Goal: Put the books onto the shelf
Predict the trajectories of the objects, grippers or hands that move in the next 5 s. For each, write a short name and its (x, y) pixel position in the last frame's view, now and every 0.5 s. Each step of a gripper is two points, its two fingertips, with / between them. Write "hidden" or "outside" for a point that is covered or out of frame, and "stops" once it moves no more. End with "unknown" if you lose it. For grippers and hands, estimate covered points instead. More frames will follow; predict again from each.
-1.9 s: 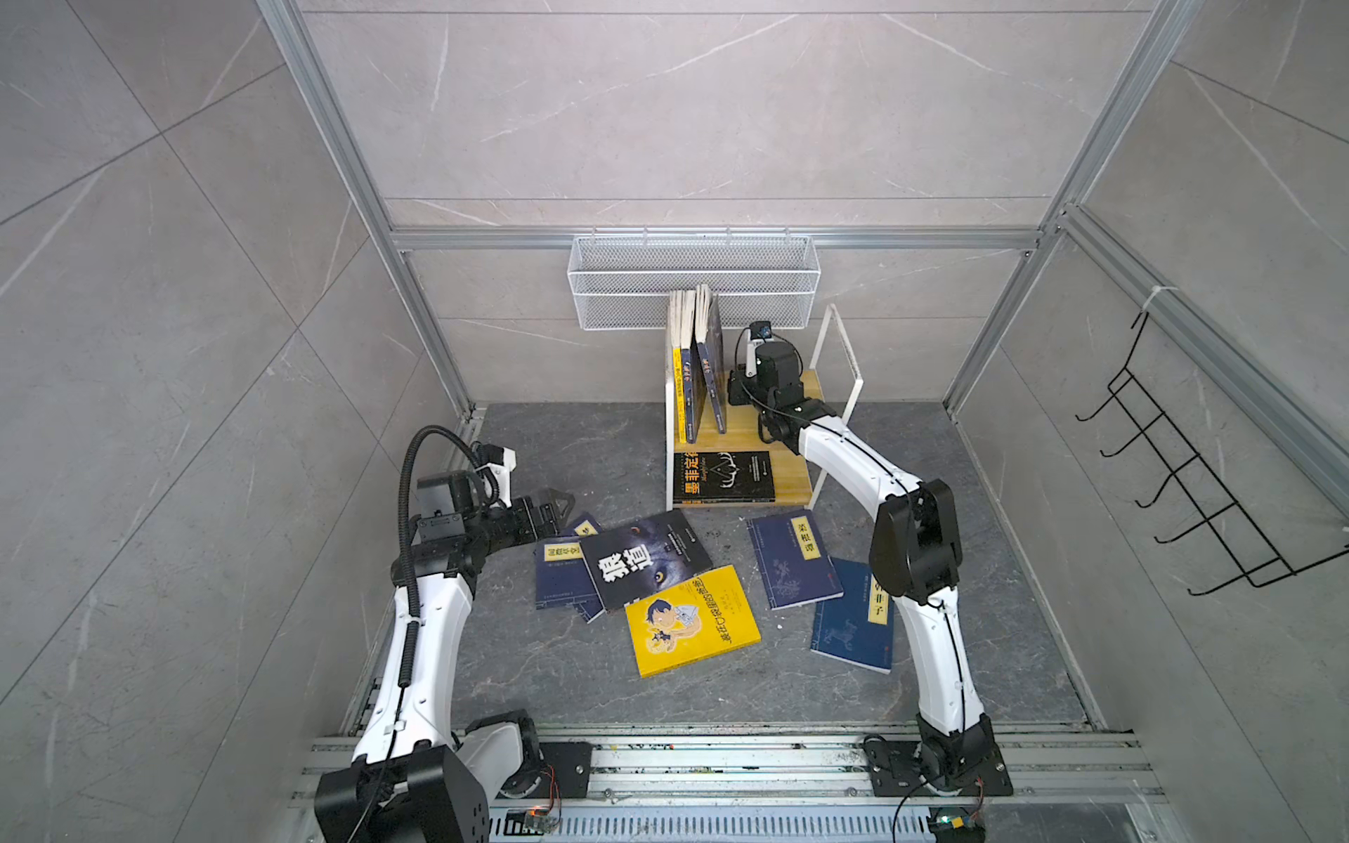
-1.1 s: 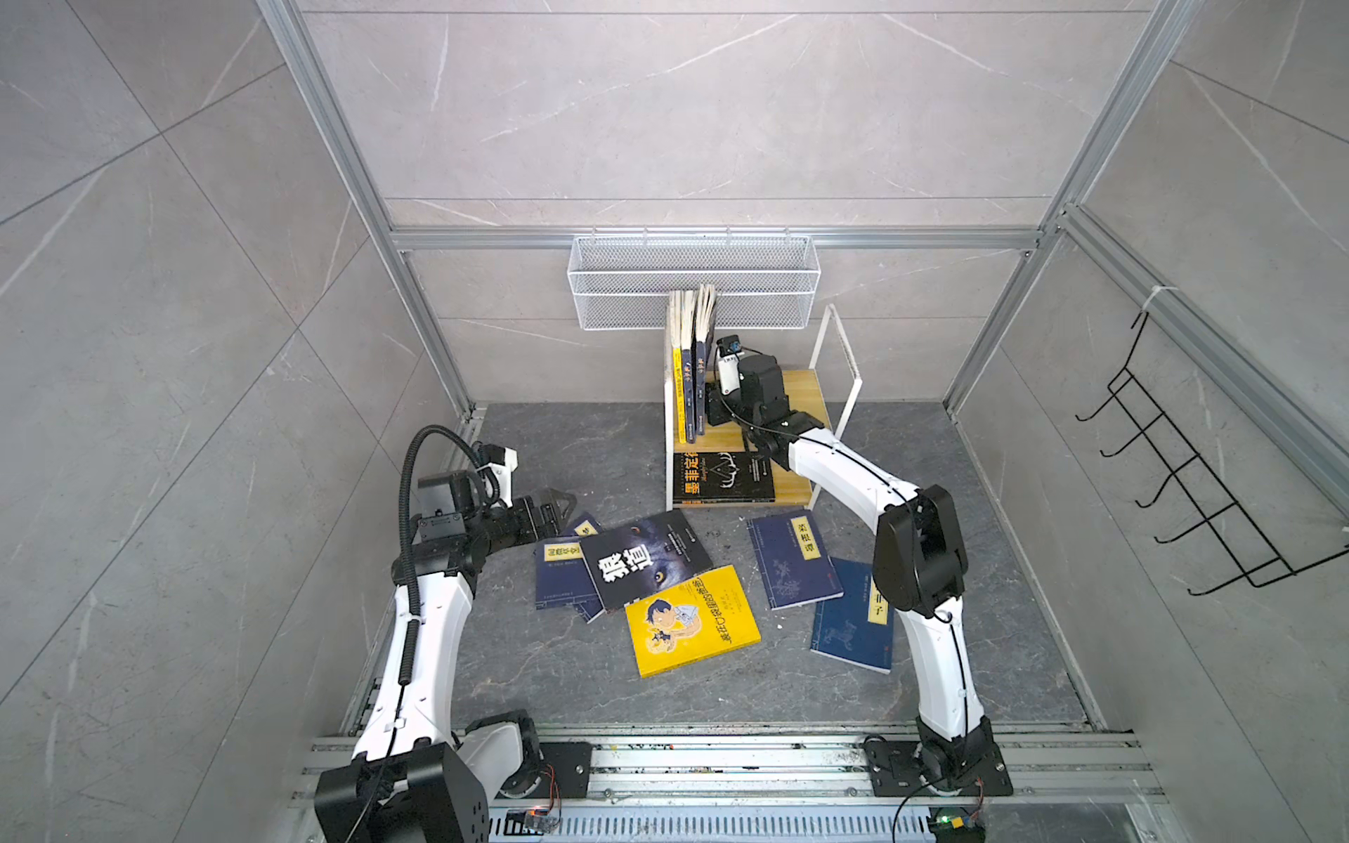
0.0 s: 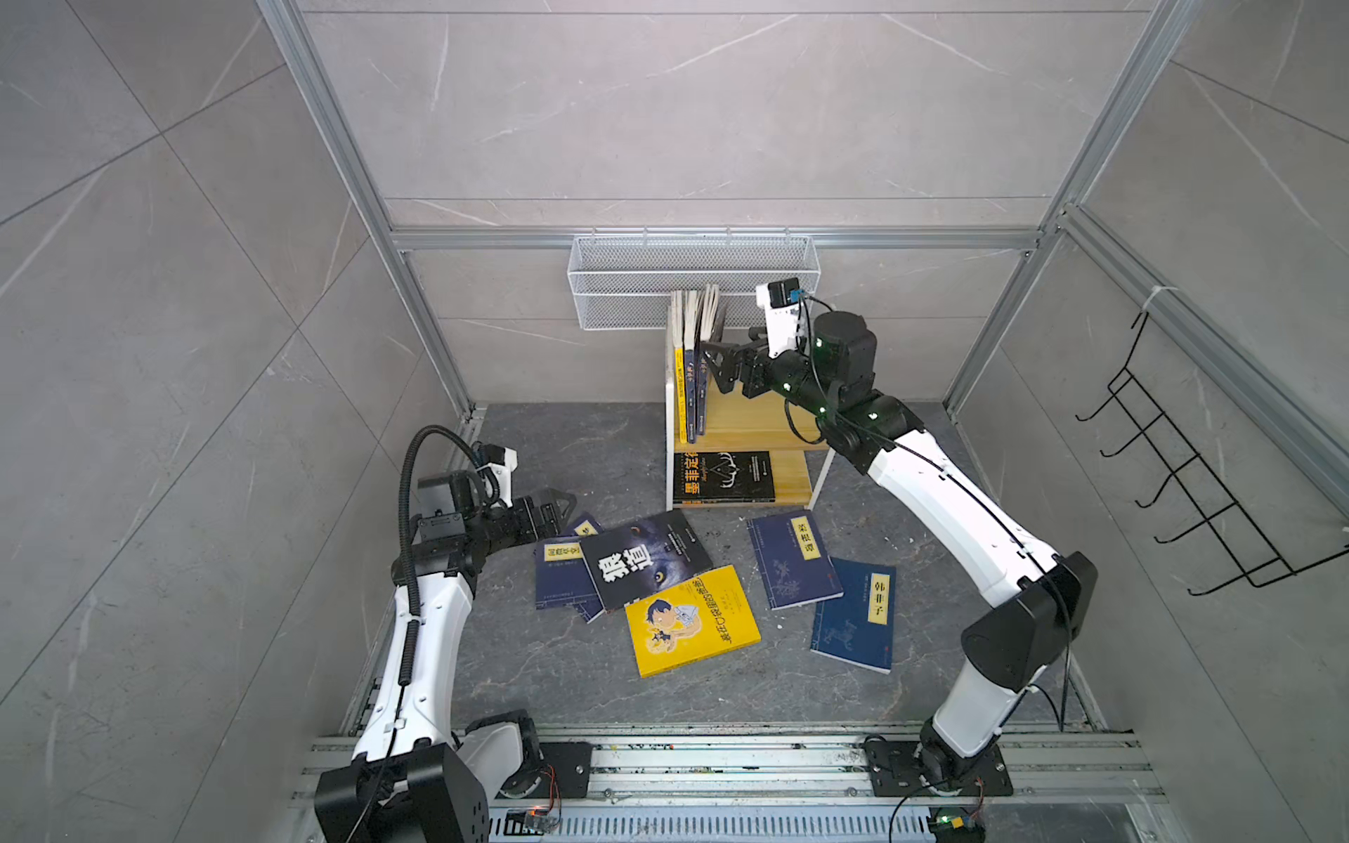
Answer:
thick purple book: (704, 362) (706, 362) (704, 362) (745, 352) (771, 346) hidden hidden (788, 388) stops
robot's right gripper: (702, 347)/(748, 332) (653, 381)/(700, 365) (649, 357)/(696, 341) (671, 341)/(683, 337) (666, 350)/(678, 344) (658, 356)/(679, 346) (654, 351)/(691, 334) (829, 343)/(882, 343) (877, 429)/(899, 456) (873, 428)/(878, 454) (865, 429)/(863, 450)

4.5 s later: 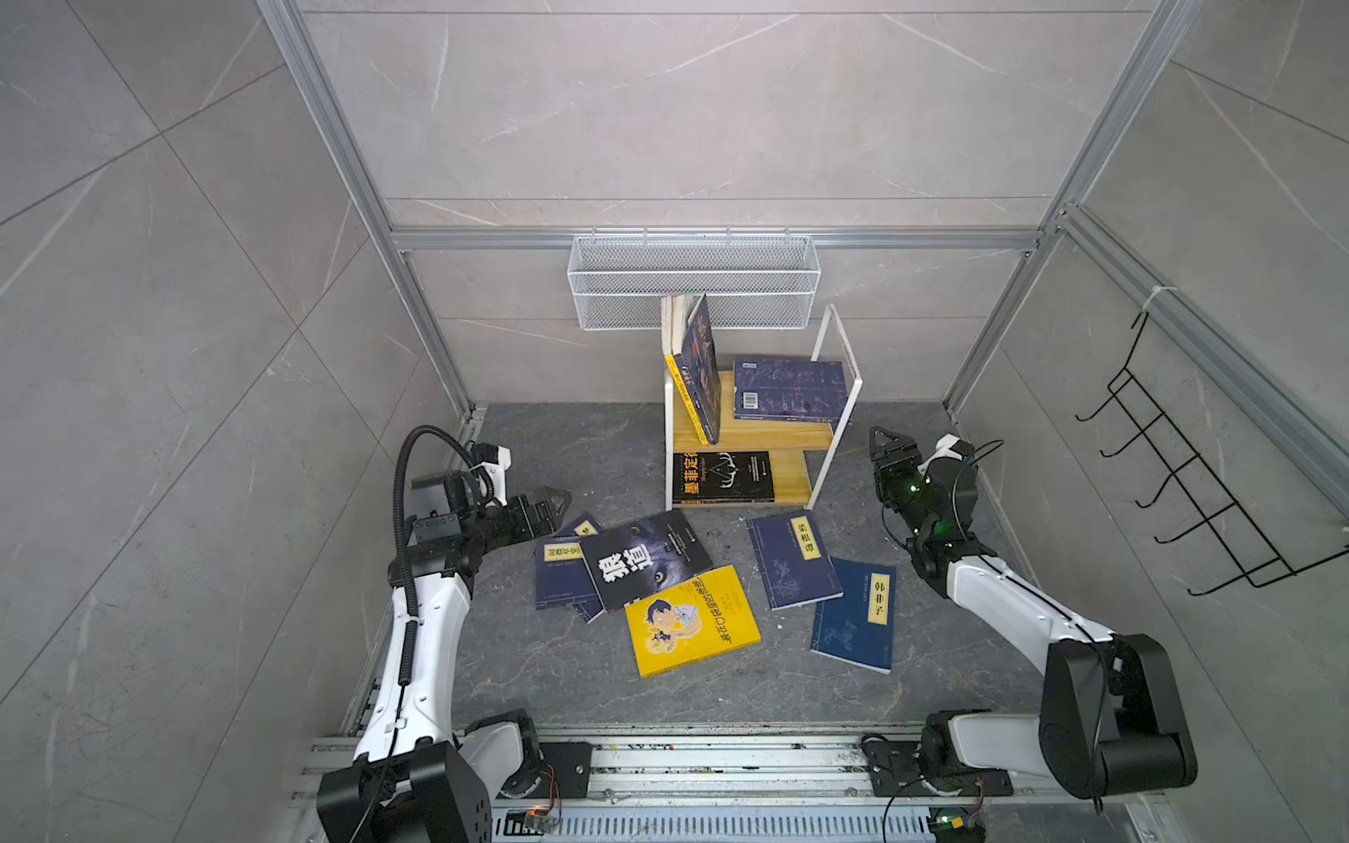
thick purple book: (788, 388) (788, 388) (788, 388) (788, 388) (805, 392) (865, 409) (920, 446) (923, 506) (888, 500) (824, 478) (792, 465)
robot's left gripper: (525, 508)/(569, 496) (527, 508)/(570, 496) (527, 508)/(570, 496) (527, 508)/(570, 496) (526, 508)/(569, 496) (526, 508)/(569, 496) (520, 490)/(567, 484) (554, 447)/(603, 468) (647, 455)/(685, 493) (709, 468)/(738, 524) (734, 470)/(762, 529)
robot's right gripper: (873, 428)/(878, 454) (864, 429)/(863, 450) (858, 402)/(852, 422) (850, 400)/(847, 413) (849, 411)/(848, 414) (920, 441)/(918, 444) (973, 479)/(972, 482) (985, 515)/(987, 519) (947, 492)/(950, 496) (884, 452)/(888, 456) (846, 446)/(849, 451)

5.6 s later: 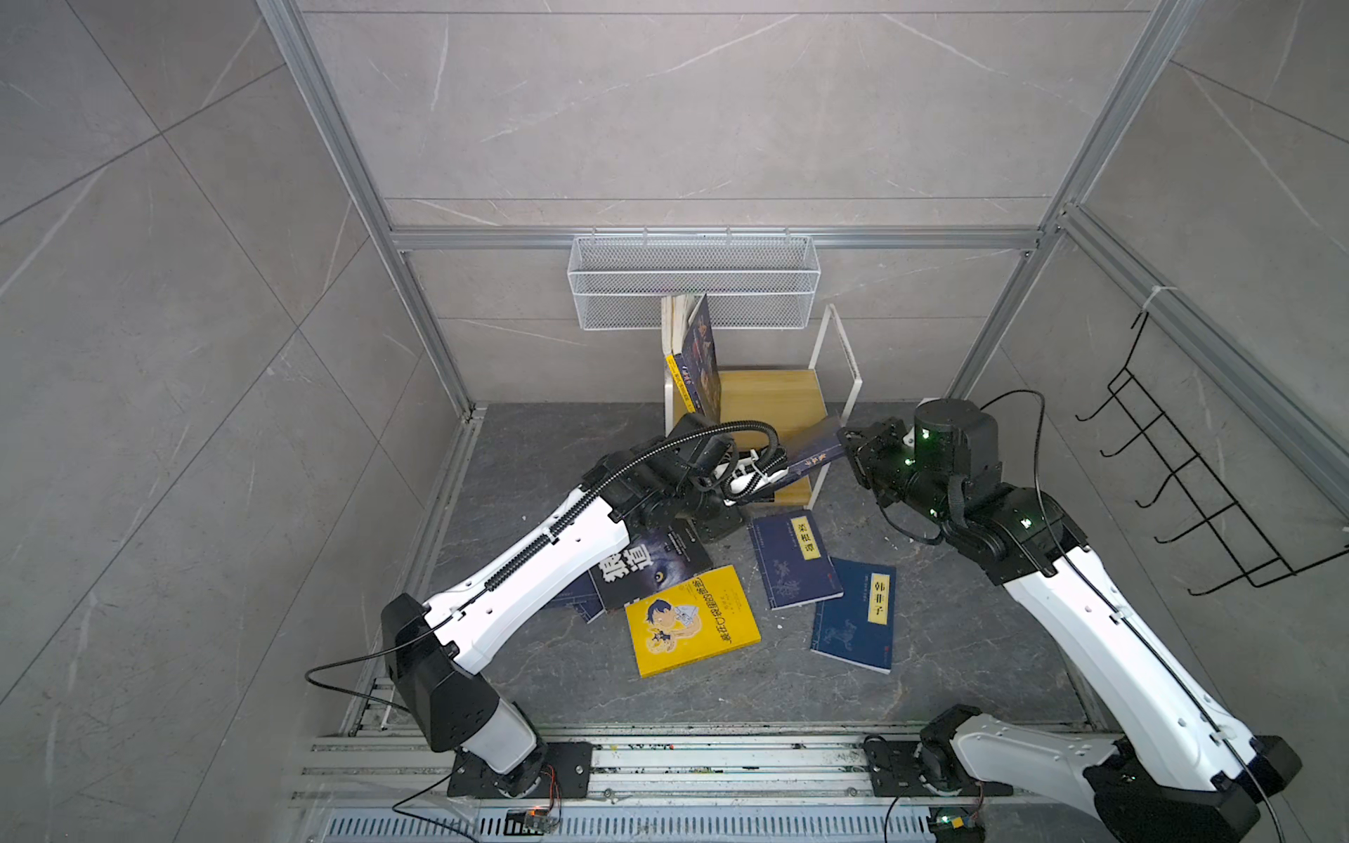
thick purple book: (790, 462) (789, 474) (785, 477) (780, 466) (770, 433) (753, 368) (746, 363) (734, 366) (722, 369) (712, 371) (710, 371)
robot's left gripper: (736, 489)/(751, 520) (738, 503)/(740, 507) (724, 502)/(728, 509) (722, 502)/(727, 512) (613, 461)/(655, 500) (553, 504)/(604, 515) (546, 497)/(595, 503) stops
robot's right gripper: (841, 432)/(844, 438) (839, 435)/(842, 442) (799, 428)/(815, 459) (790, 450)/(793, 456) (807, 414)/(812, 419) (762, 360)/(770, 361) (748, 356)/(755, 355) (721, 361)/(729, 360) (706, 366)/(721, 362) (705, 380)/(733, 374) (733, 430)/(771, 420)

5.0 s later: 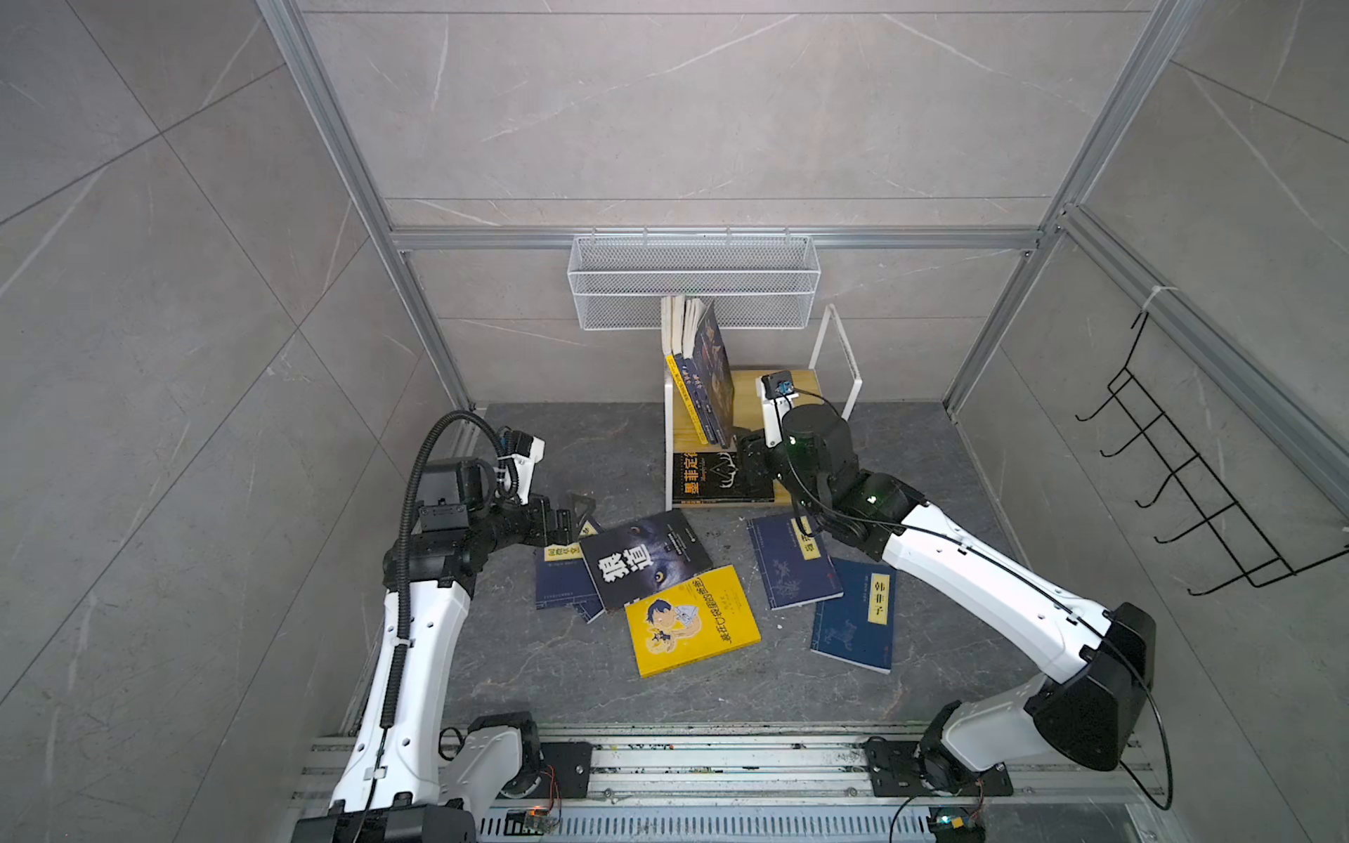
robot's right gripper: (733, 430)/(771, 420) (753, 419)/(777, 416) (735, 407)/(757, 404) (727, 401)/(748, 399) (726, 398)/(747, 398) (727, 398)/(748, 398) (726, 400)/(748, 399) (774, 437)/(810, 436) (814, 525)/(845, 531) (812, 530)/(832, 539) (798, 533)/(812, 542)

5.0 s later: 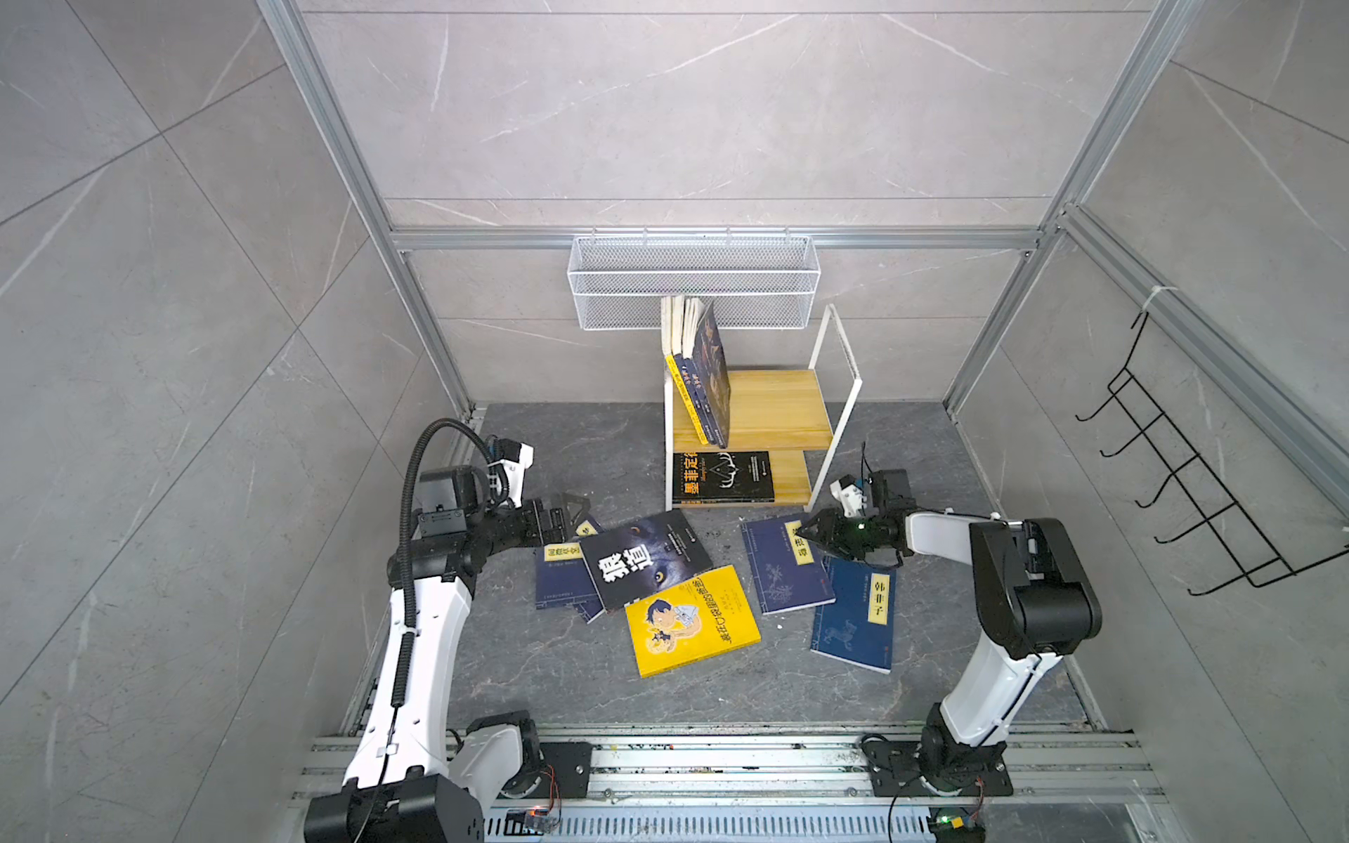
navy book with yellow label: (786, 563) (774, 571) (780, 565) (766, 567) (721, 575) (690, 569) (665, 560) (640, 529) (630, 529) (623, 536) (670, 529)
robot's left gripper: (543, 507)/(587, 503) (546, 508)/(589, 504) (546, 507)/(589, 504) (563, 492)/(603, 502) (621, 511)/(646, 538) (659, 534)/(662, 540) (640, 538)/(642, 539) (604, 516)/(606, 515) (596, 519)/(598, 516) (581, 529)/(598, 510) (535, 530)/(569, 503)
robot's right gripper: (798, 533)/(812, 542) (800, 549)/(802, 551) (803, 538)/(804, 539) (790, 535)/(791, 536) (735, 538)/(736, 537) (704, 533)/(705, 532) (688, 555)/(704, 534) (639, 603)/(658, 567) (628, 573)/(644, 545) (638, 555)/(640, 551) (690, 540)/(691, 535)

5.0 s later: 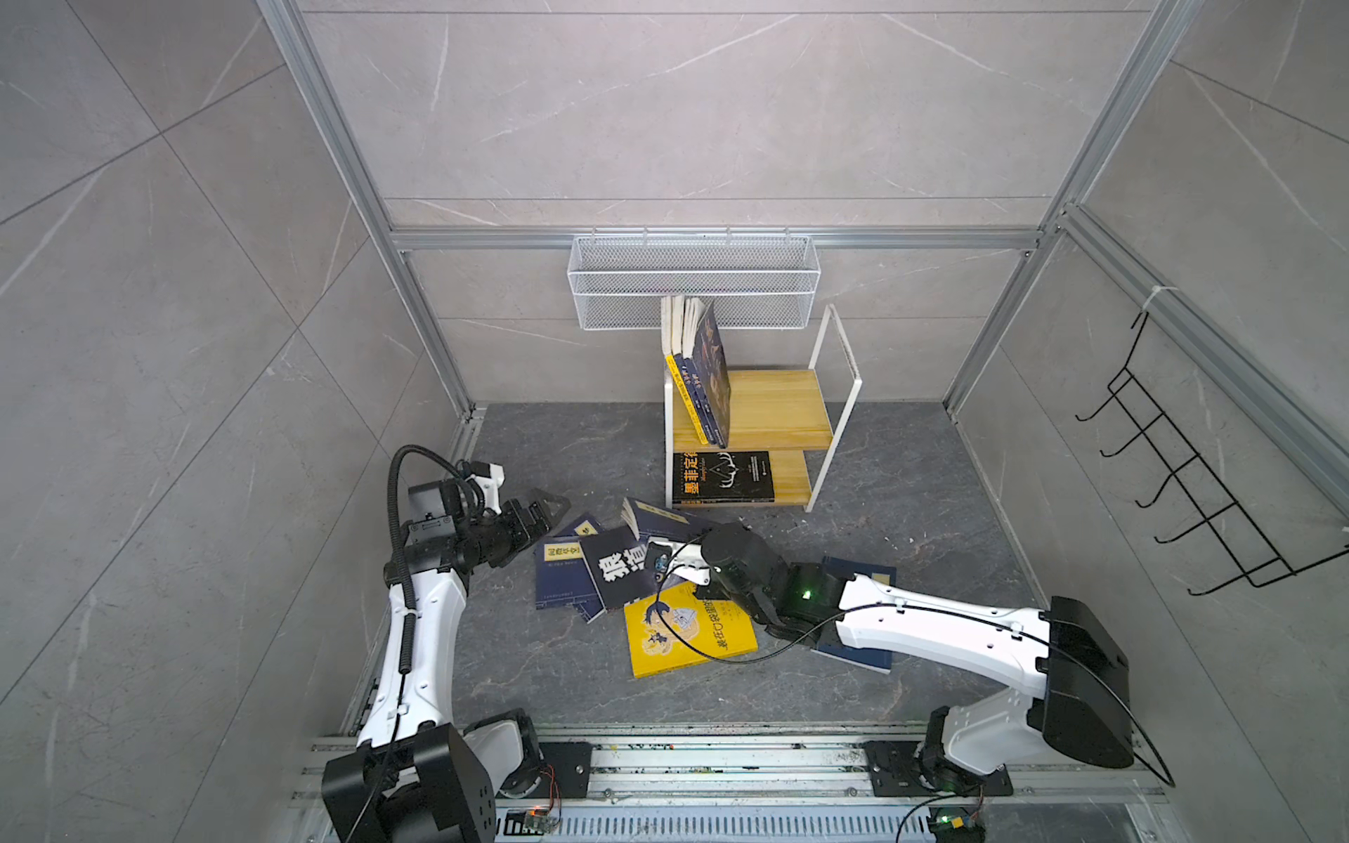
navy book with yellow label: (670, 529) (715, 510) (738, 493) (727, 485) (727, 489) (727, 491) (725, 485) (723, 480) stops
robot's right gripper: (690, 540)/(691, 535) (722, 519)/(723, 515) (739, 499)/(740, 495) (725, 491)/(725, 488) (728, 504)/(727, 500) (728, 524)/(726, 506) (730, 513)/(728, 494) (732, 522)/(731, 495) (728, 507)/(728, 482) (733, 509)/(733, 482) (740, 507)/(741, 483)

